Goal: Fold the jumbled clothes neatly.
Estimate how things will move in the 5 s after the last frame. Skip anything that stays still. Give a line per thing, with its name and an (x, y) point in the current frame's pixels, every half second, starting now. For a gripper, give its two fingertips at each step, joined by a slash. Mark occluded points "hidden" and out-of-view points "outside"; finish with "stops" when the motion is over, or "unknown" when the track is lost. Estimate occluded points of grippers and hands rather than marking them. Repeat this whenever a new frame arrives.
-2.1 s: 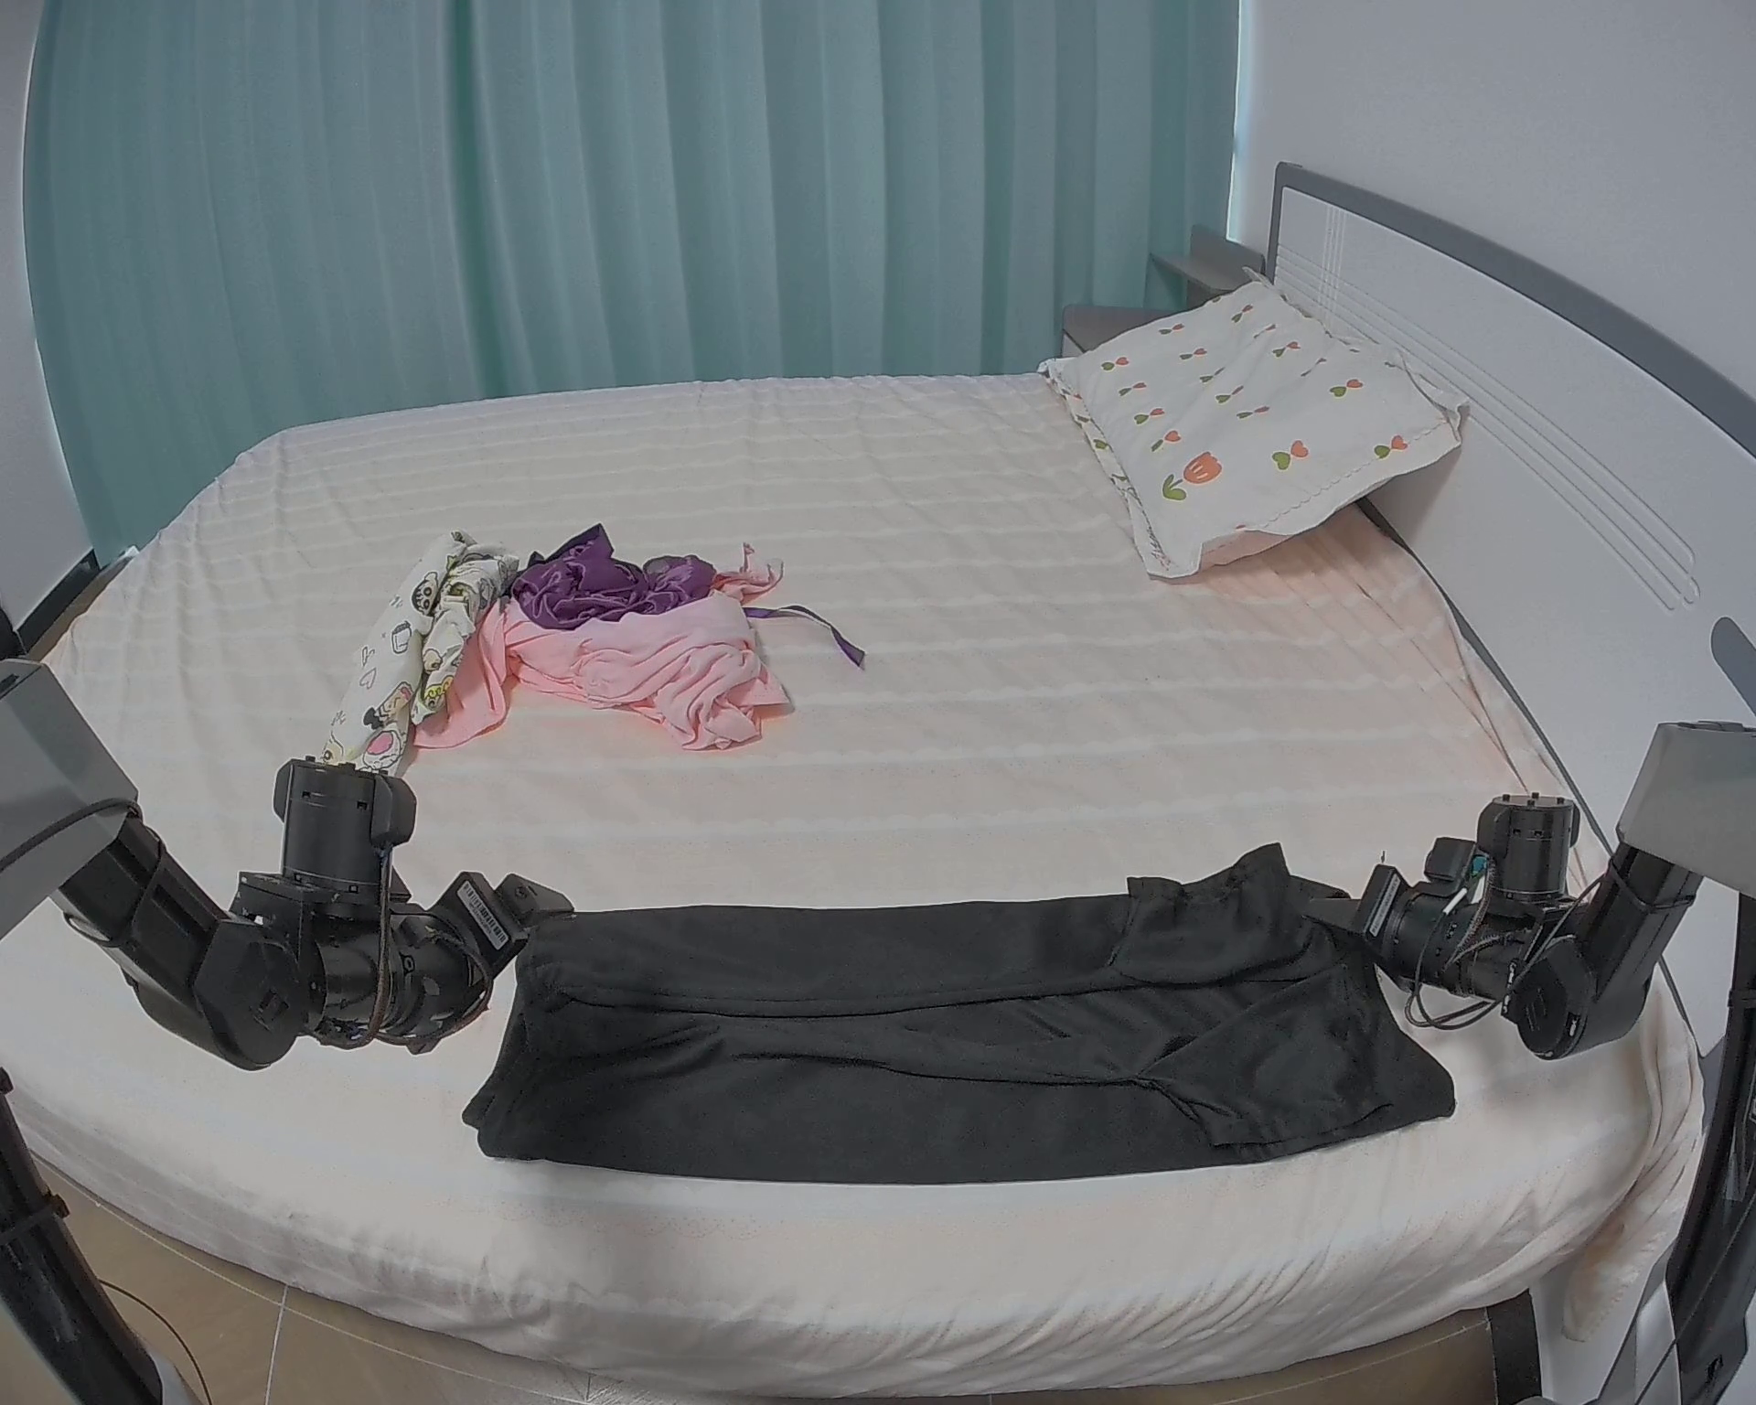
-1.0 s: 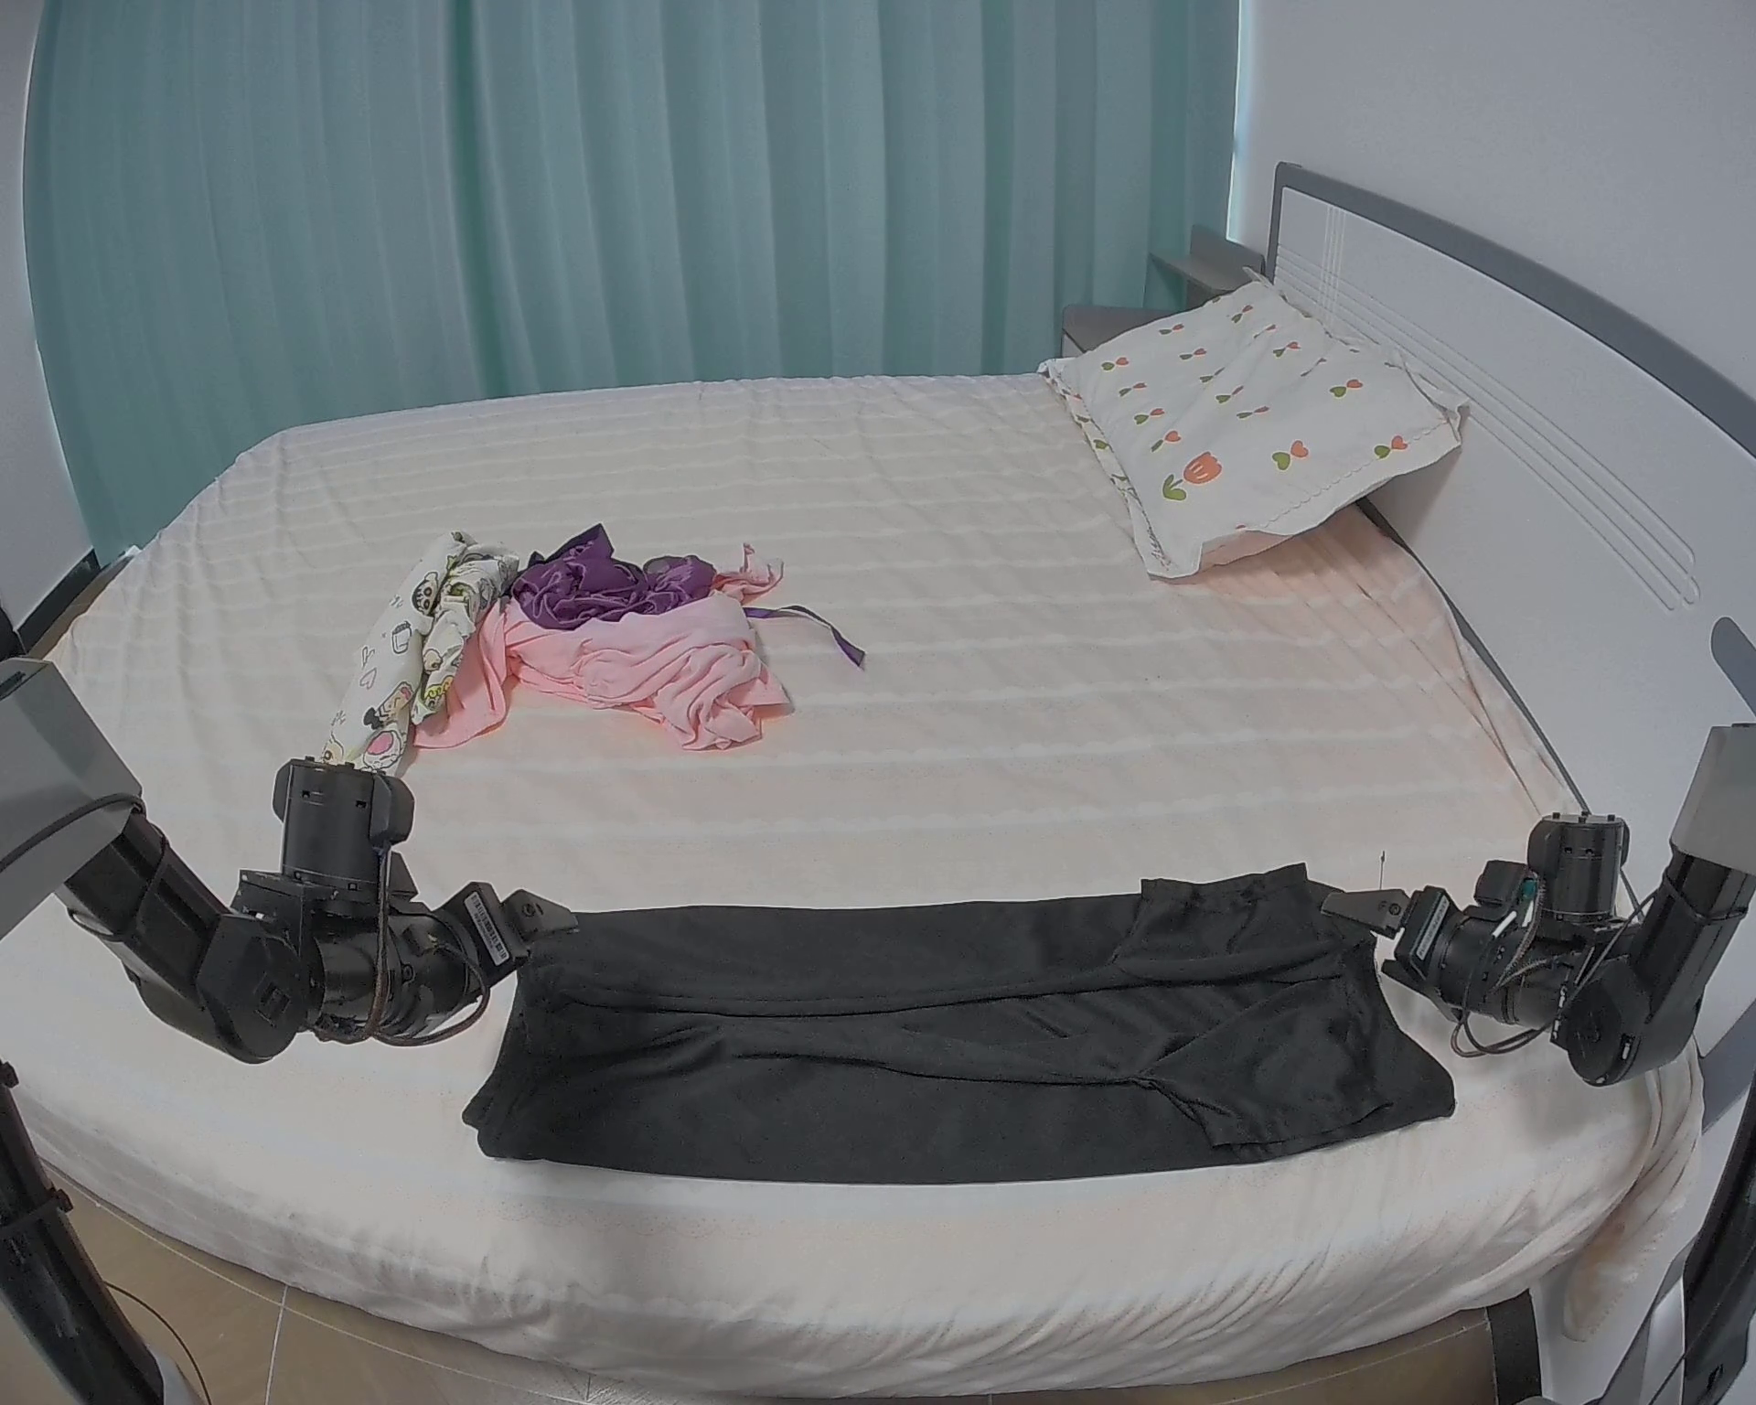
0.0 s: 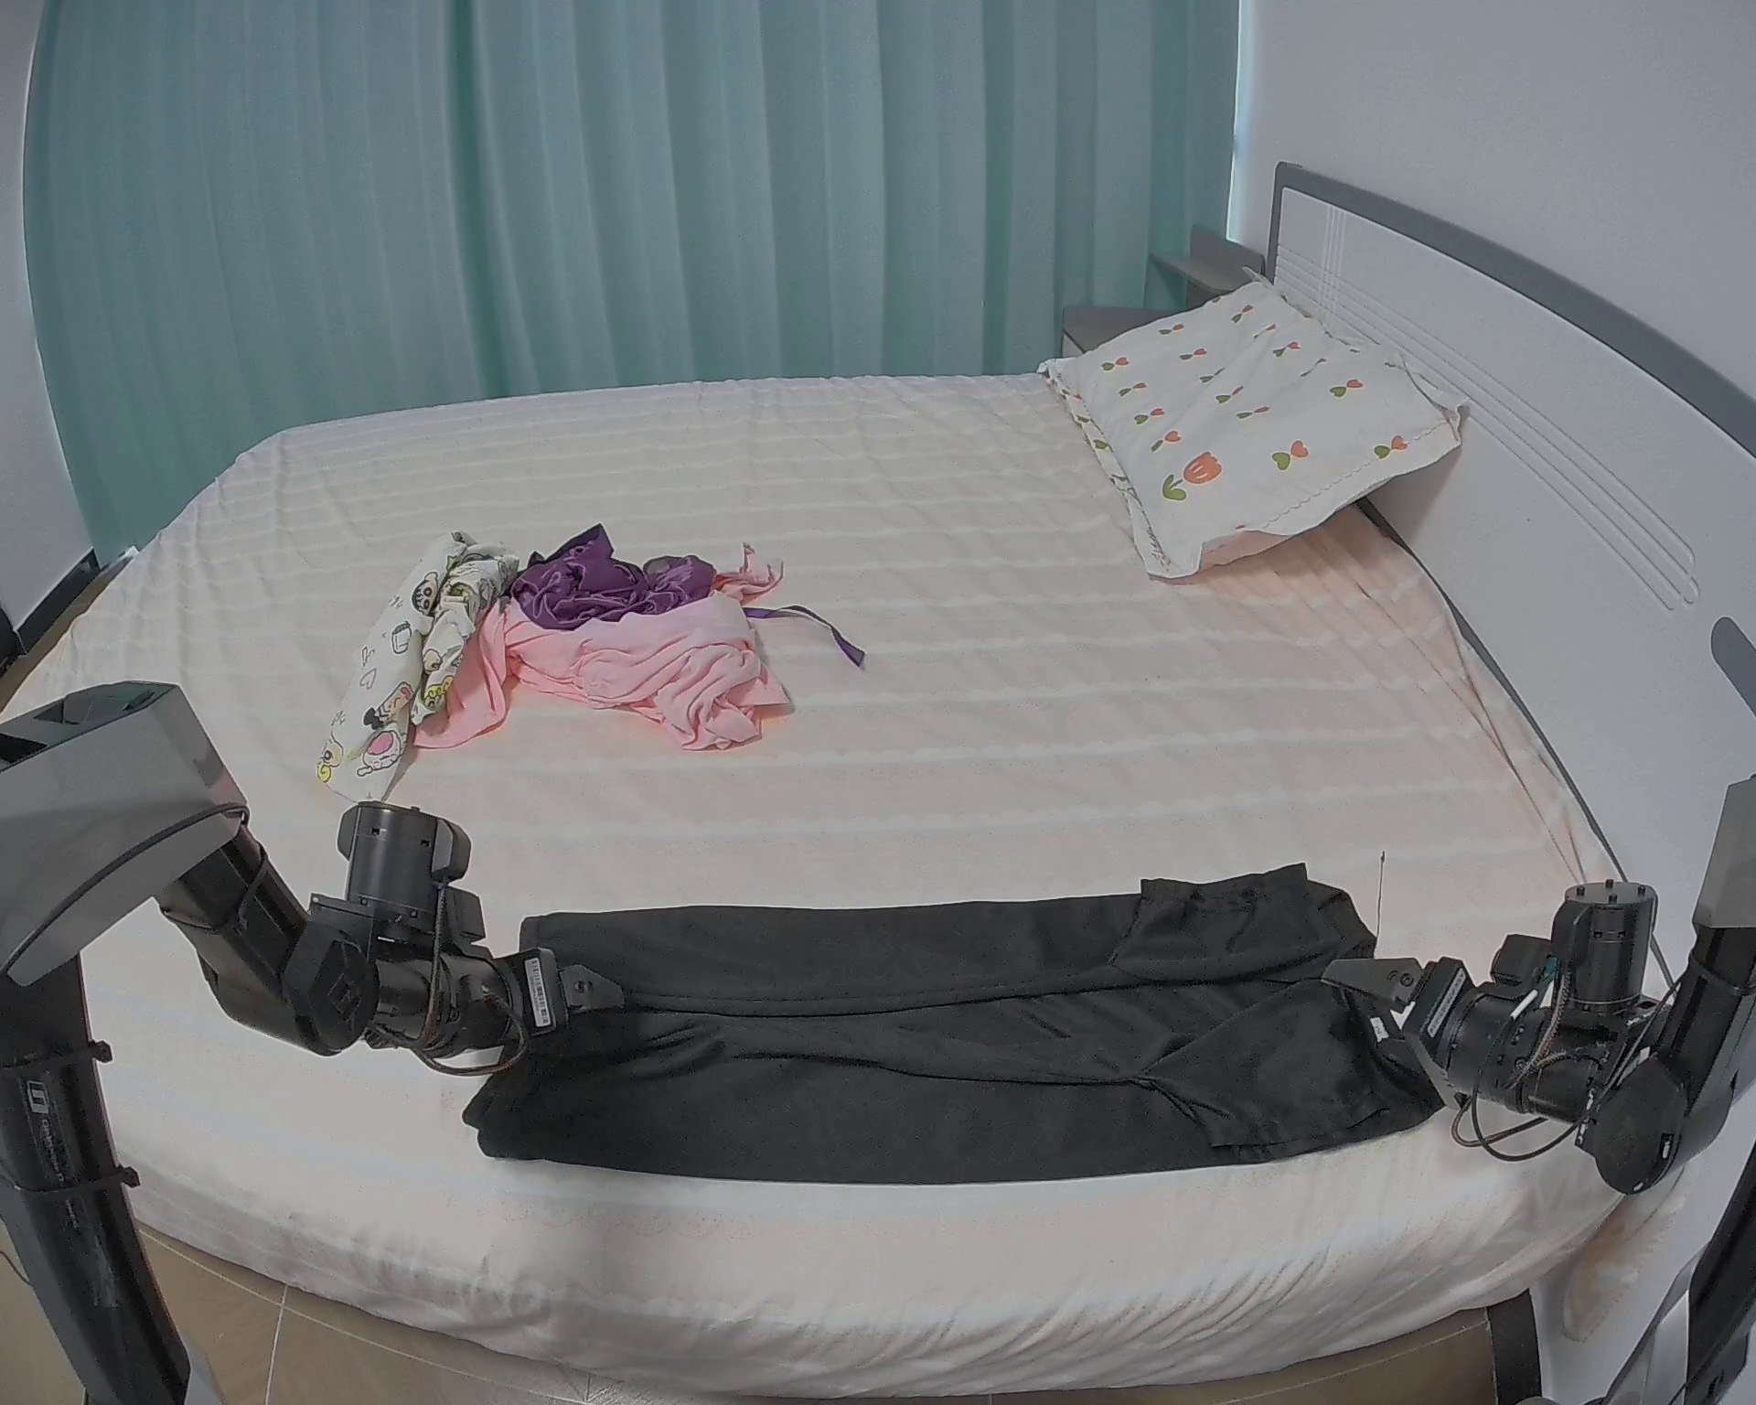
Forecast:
black trousers: (966, 1037) (966, 1037) (966, 1037) (966, 1037) (966, 1037) (966, 1037) (958, 1038) (940, 1039) (862, 1041) (744, 1043) (626, 1045)
robot's left gripper: (512, 1022)/(618, 997) (528, 1012)/(628, 986) (554, 1009)/(648, 983) (554, 1007)/(644, 980) (549, 1010)/(638, 983) (561, 1013)/(640, 990) (586, 1015)/(594, 1012) (531, 994)/(538, 991) (453, 969)/(459, 965) (246, 924)/(250, 918) (161, 879)/(164, 872)

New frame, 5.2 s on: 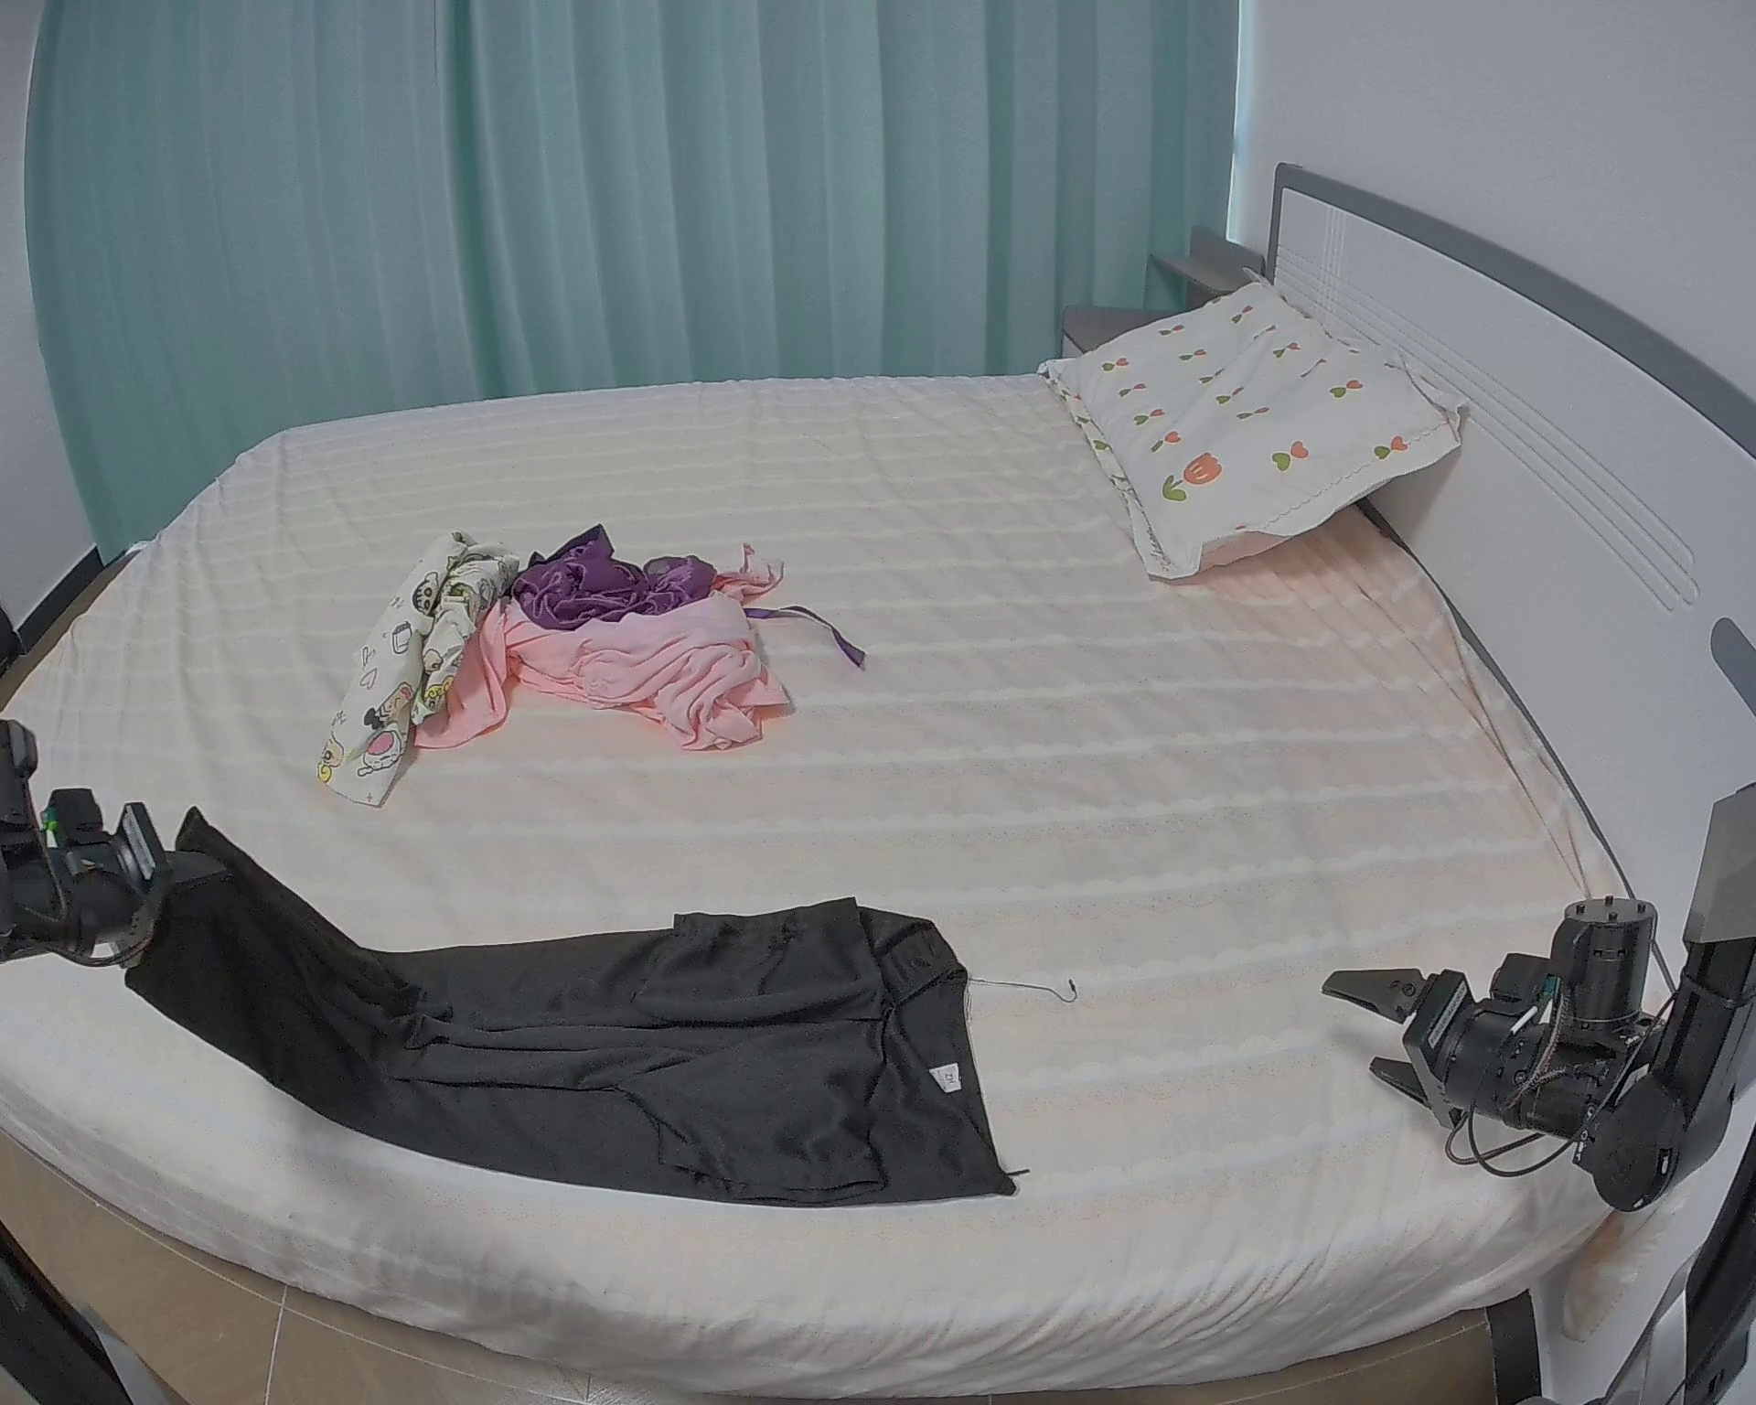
black trousers: (579, 1045) (666, 1048) (737, 1049) (761, 1052) (763, 1055) (765, 1058) (763, 1059) (765, 1018) (794, 1005) (904, 1004) (961, 1014)
robot's left gripper: (223, 875)/(227, 868) (507, 890)/(516, 885) (784, 893)/(795, 886) (895, 925)/(907, 918) (894, 945)/(905, 939) (845, 984)/(962, 907) (706, 992)/(818, 892) (566, 1034)/(646, 918) (527, 1053)/(589, 931) (511, 1056)/(570, 933) (515, 1078)/(572, 956)
robot's right gripper: (1331, 981)/(1375, 1060) (1332, 981)/(1376, 1060) (1331, 981)/(1375, 1061) (1328, 984)/(1373, 1063) (1327, 986)/(1371, 1065) (1327, 987)/(1371, 1066) (1326, 992)/(1371, 1070) (1318, 1001)/(1365, 1078) (1285, 1008)/(1336, 1079) (1186, 1026)/(1262, 1064) (1131, 1068)/(1222, 1077)

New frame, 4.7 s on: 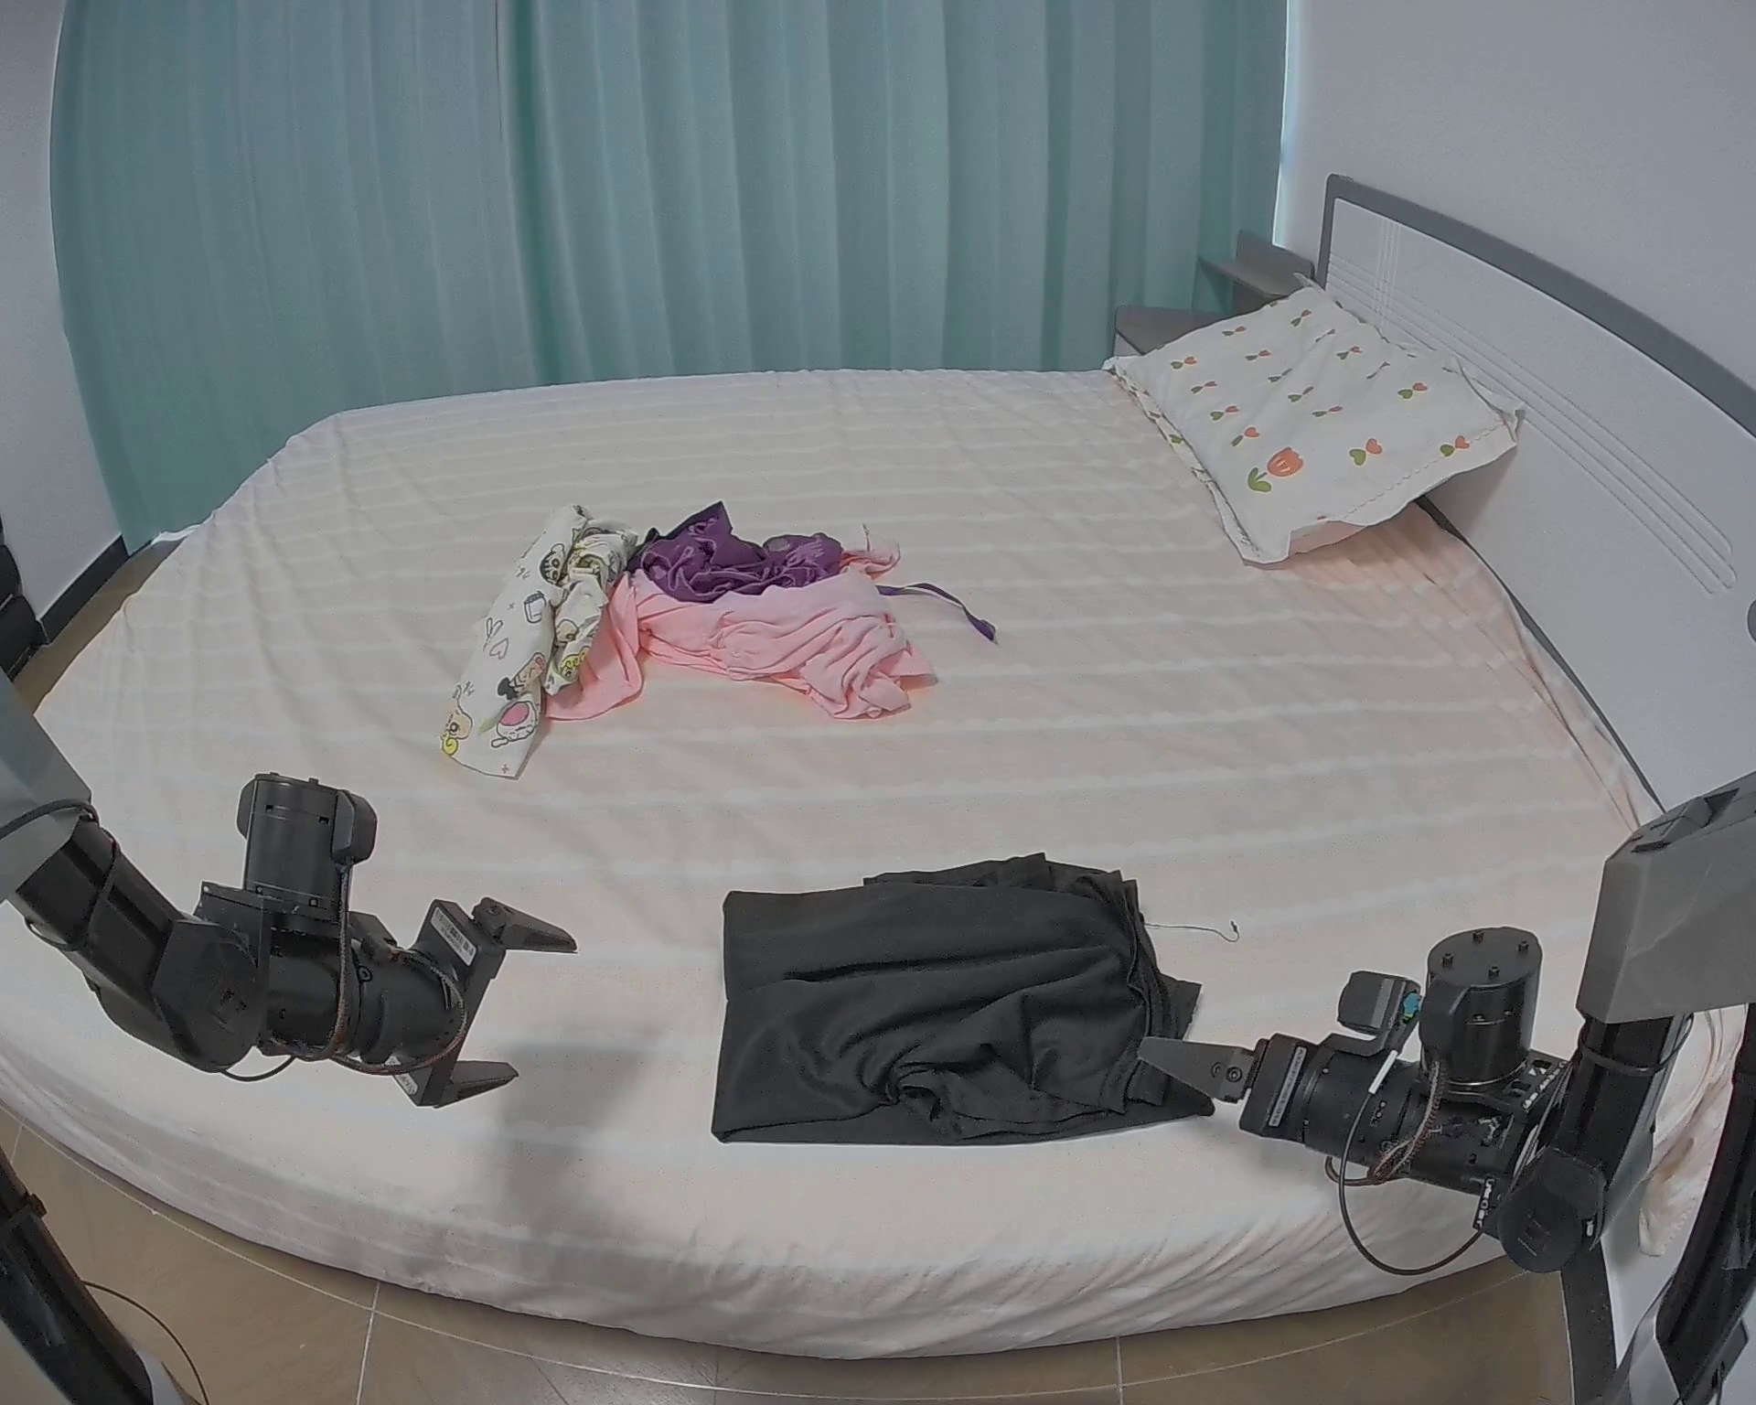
black trousers: (955, 1004) (965, 1020) (969, 1026) (978, 1027) (992, 1028) (1001, 1029) (1001, 1029) (1005, 1027) (1014, 1021) stops
robot's left gripper: (517, 1069)/(574, 946) (517, 1078)/(573, 956) (525, 1088)/(581, 968) (525, 1090)/(580, 969) (525, 1093)/(580, 973) stops
robot's right gripper: (1152, 1040)/(1235, 1064) (1108, 1073)/(1205, 1075) (1146, 1078)/(1173, 1076) (1202, 1078)/(1208, 1078) (1233, 1086)/(1243, 1087) (1198, 966)/(1274, 985) (1139, 873)/(1207, 928) (1177, 880)/(1180, 884) (1213, 839)/(1215, 843) (1216, 828)/(1218, 832) (1202, 795)/(1249, 864)

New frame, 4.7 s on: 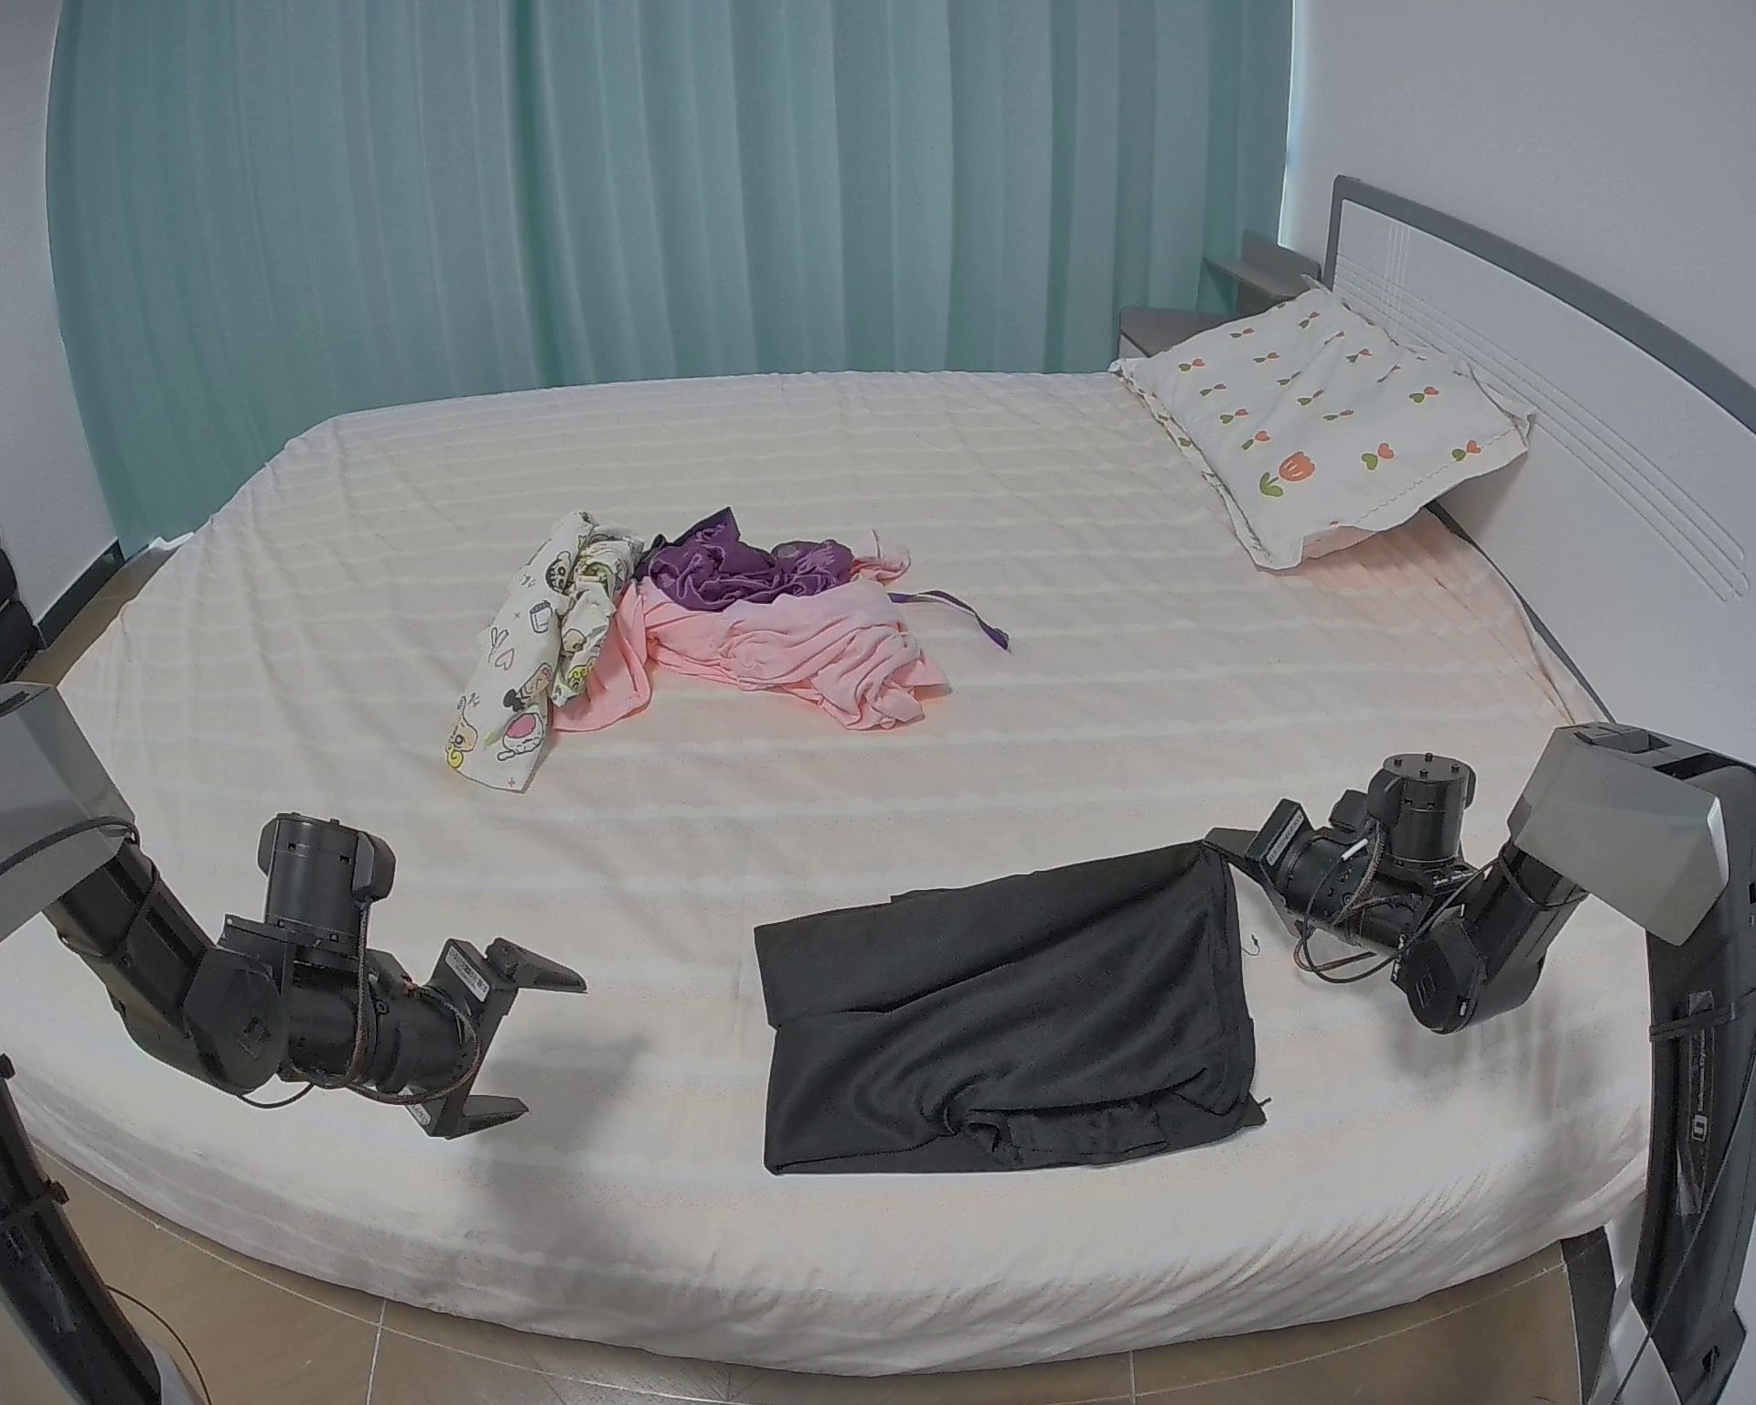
black trousers: (1018, 1018) (1012, 1003) (1006, 989) (1001, 977) (1001, 977) (1004, 978) (1013, 981) (1025, 984) stops
robot's right gripper: (1213, 834)/(1218, 842) (1213, 791)/(1265, 865) (1218, 914)/(1279, 988) (1175, 945)/(1240, 1011) (1134, 968)/(1203, 1022) (1179, 1019)/(1197, 1032) (1228, 1028)/(1232, 1031) (1254, 1052)/(1259, 1054) (1229, 1013)/(1300, 1046) (1211, 852)/(1270, 906) (1201, 856)/(1217, 871)

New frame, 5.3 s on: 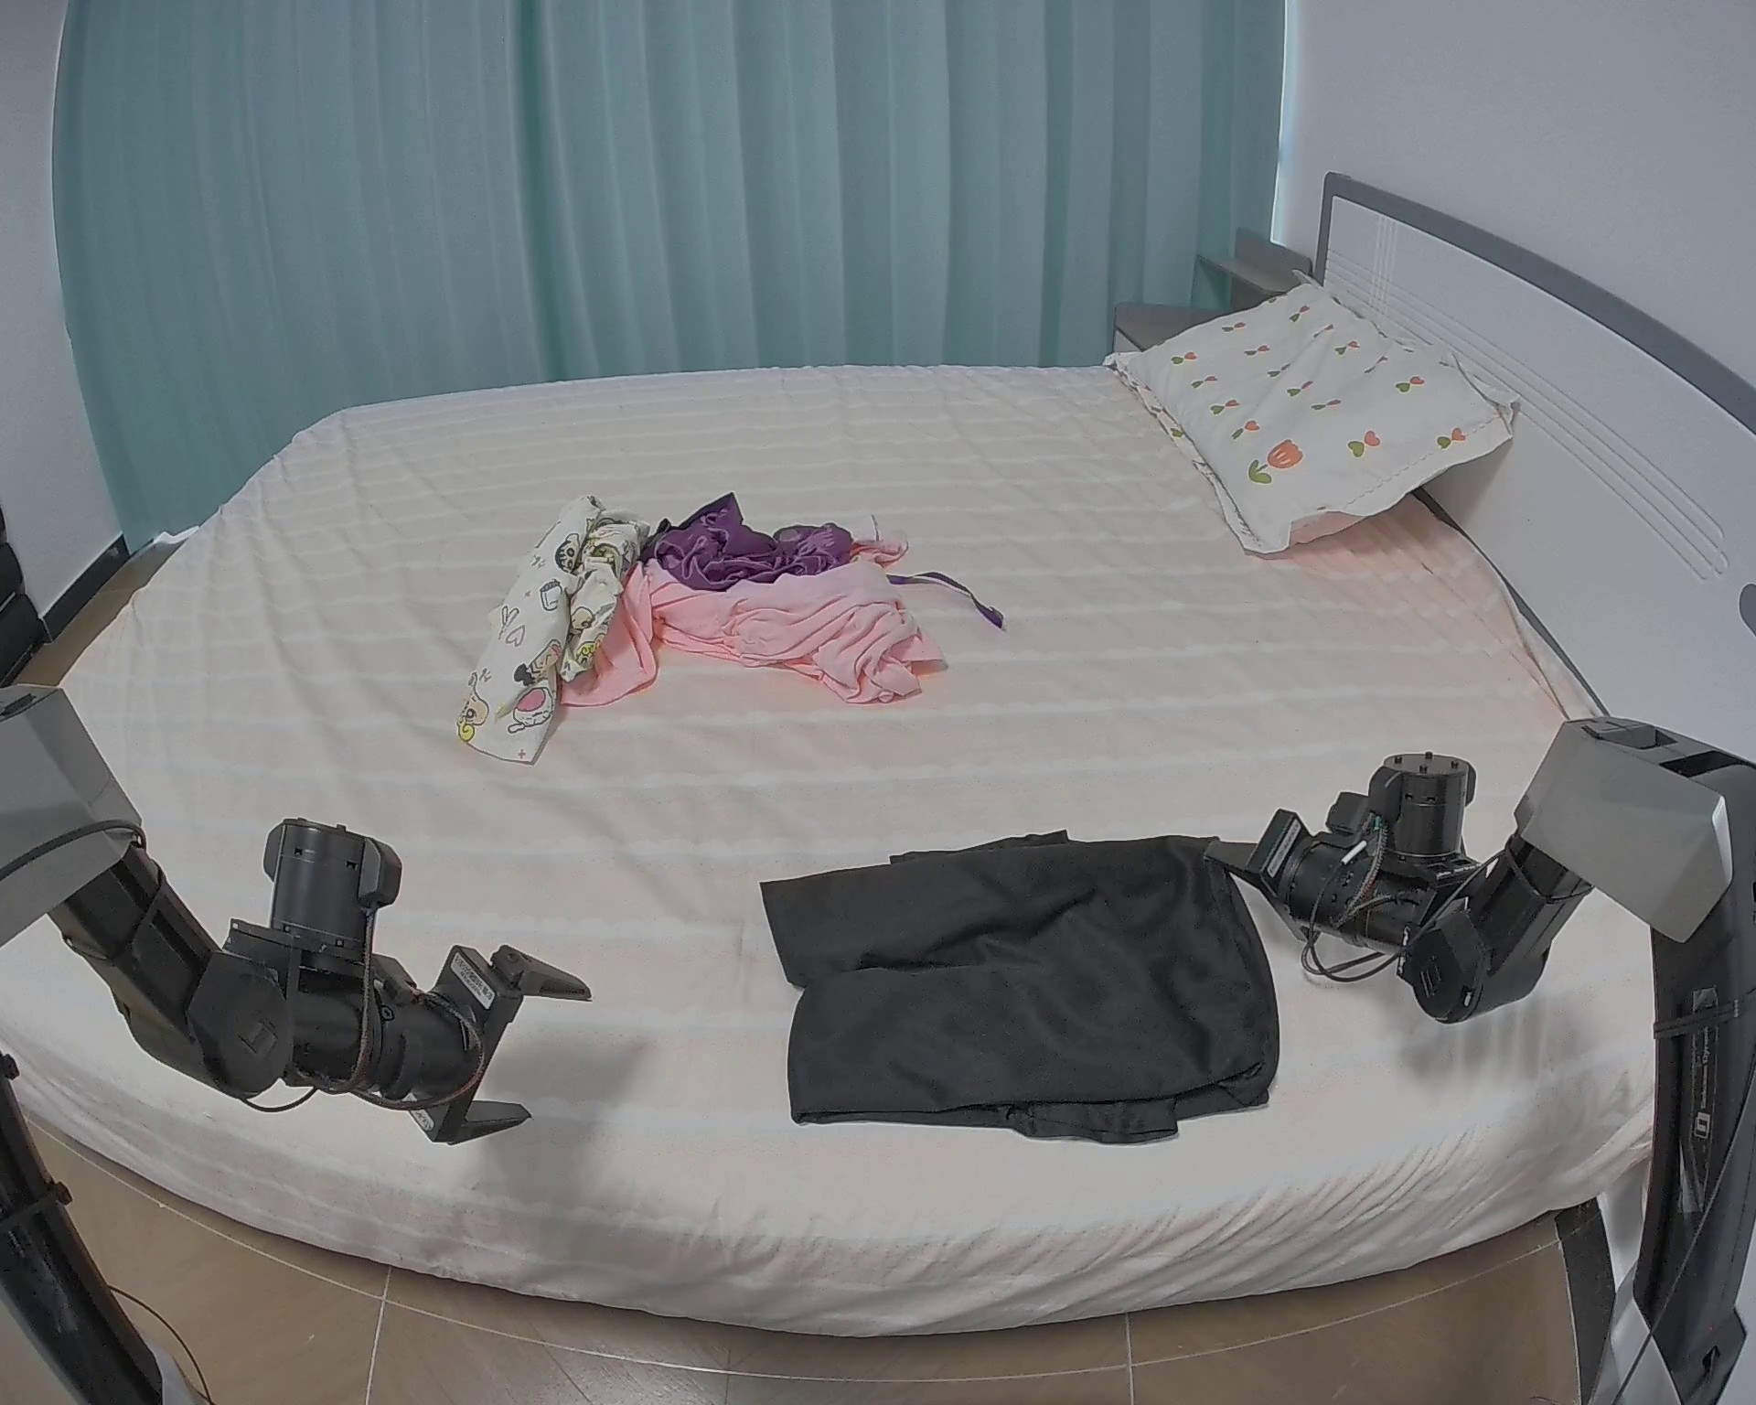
black trousers: (1029, 985) (1029, 985) (1031, 987) (992, 991) (949, 1000) (934, 1020) (936, 1051) stops
robot's left gripper: (529, 1110)/(588, 994) (530, 1099)/(587, 983) (571, 1086)/(631, 967) (582, 1075)/(641, 955) (580, 1031)/(642, 915) (615, 1020)/(687, 915) (641, 1020)/(725, 936) (671, 975)/(739, 907) (702, 933)/(707, 927) (701, 934)/(706, 928) (699, 919)/(705, 913)
robot's right gripper: (1213, 850)/(1216, 853) (1211, 817)/(1248, 868) (1236, 796)/(1283, 867) (1234, 802)/(1282, 872) (1220, 834)/(1273, 899) (1211, 853)/(1269, 910) (1195, 936)/(1262, 989) (1171, 1053)/(1245, 1095) (1135, 1084)/(1213, 1121) (1107, 1116)/(1164, 1138) (1149, 1155)/(1155, 1157)

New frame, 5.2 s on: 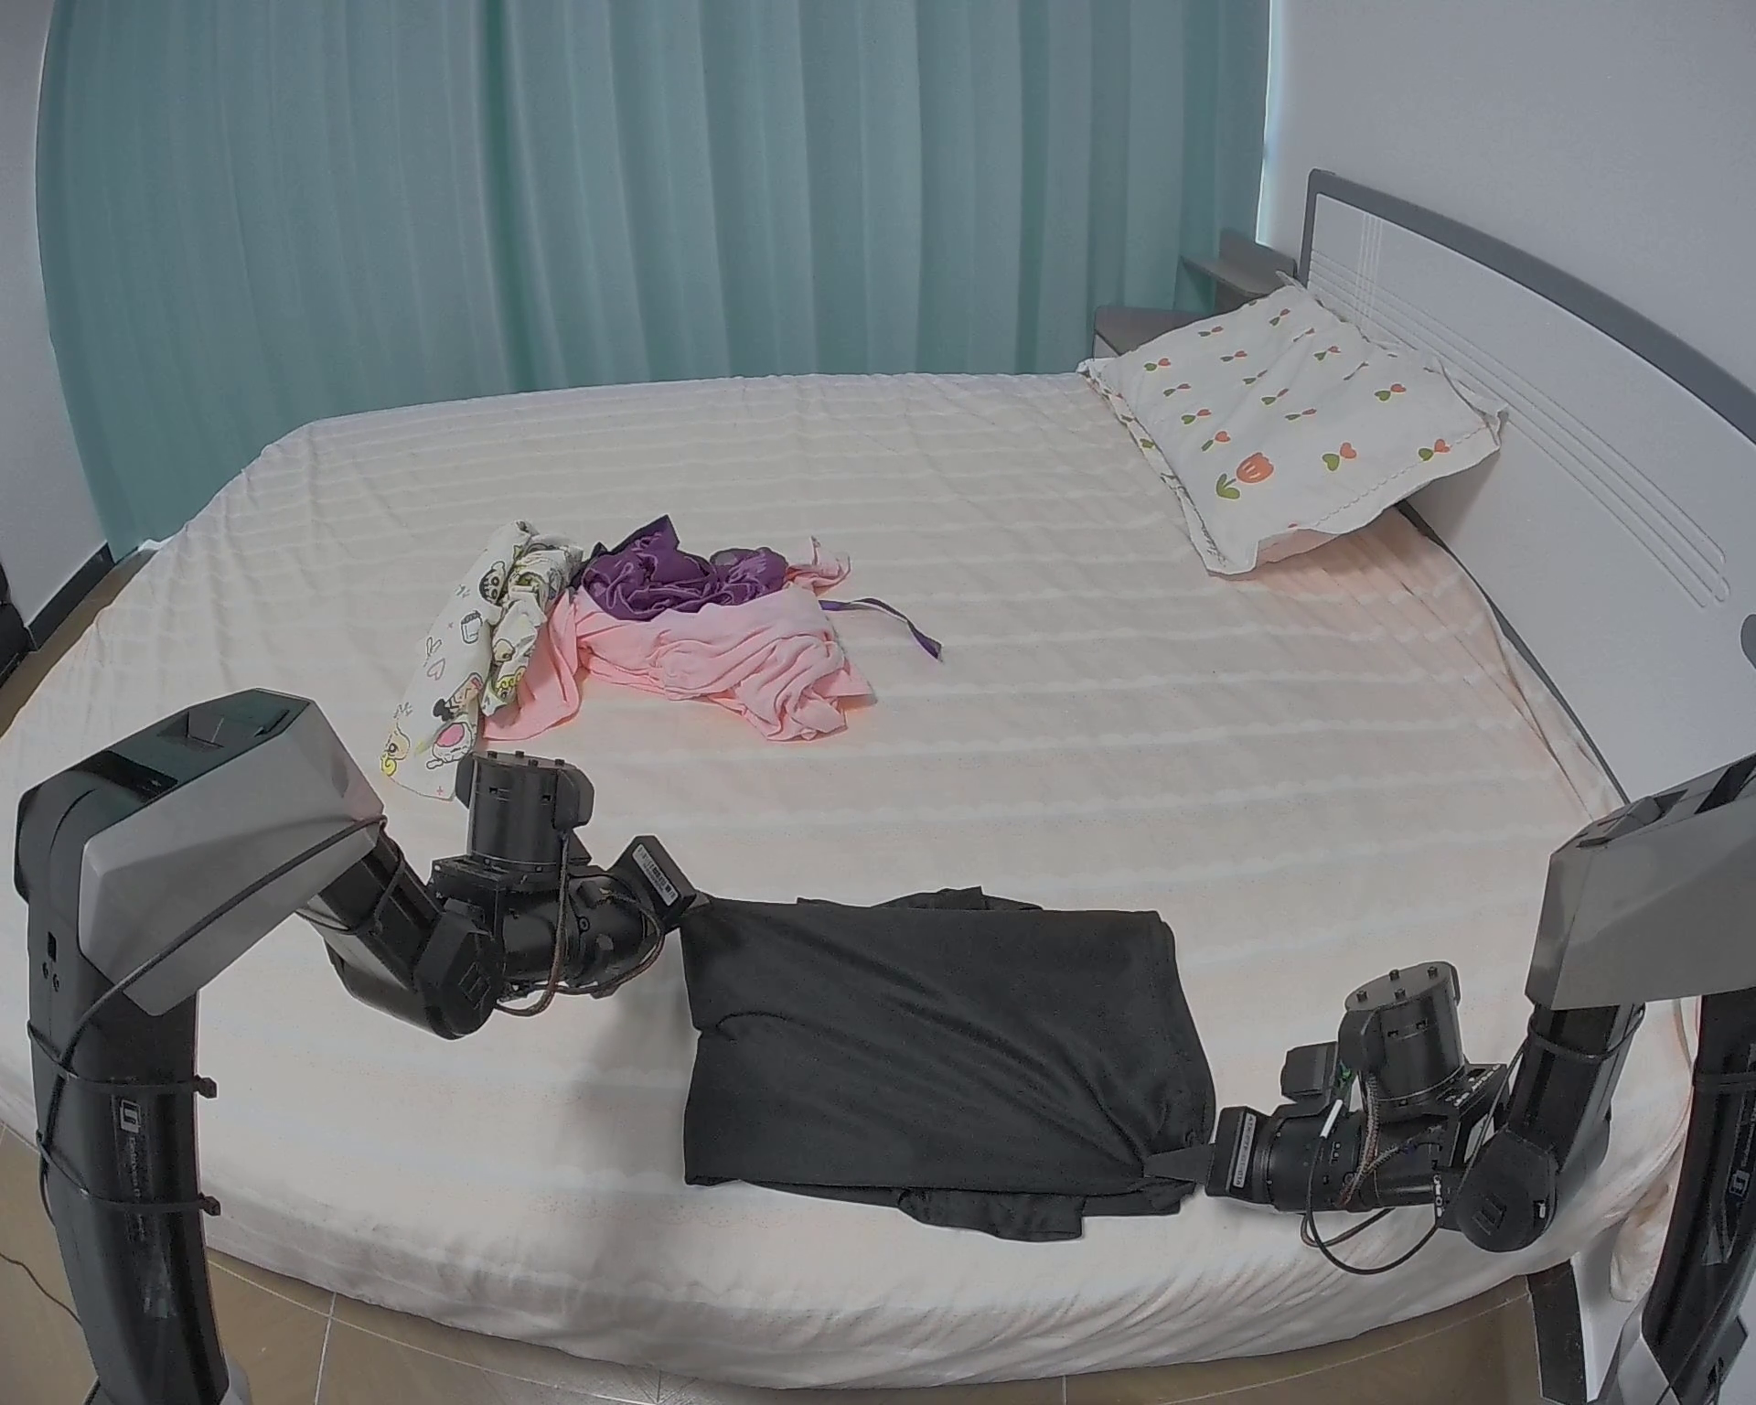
robot's left gripper: (696, 907)/(702, 901) (692, 882)/(697, 876) (664, 925)/(729, 850) (658, 1026)/(737, 944) (696, 1117)/(789, 1044) (733, 1103)/(740, 1098) (717, 1132)/(724, 1127) (713, 1138)/(720, 1133) (709, 1155)/(716, 1150) (703, 1172)/(710, 1167) (669, 1203)/(762, 1147)
robot's right gripper: (1152, 1162)/(1159, 1164) (1153, 1168)/(1160, 1170) (1151, 1167)/(1158, 1168) (1117, 1156)/(1181, 1174) (1147, 1094)/(1222, 1126) (1181, 963)/(1246, 1011) (1107, 891)/(1175, 944) (1124, 923)/(1143, 938) (1137, 904)/(1141, 908) (1139, 896)/(1143, 900) (1130, 897)/(1152, 917)

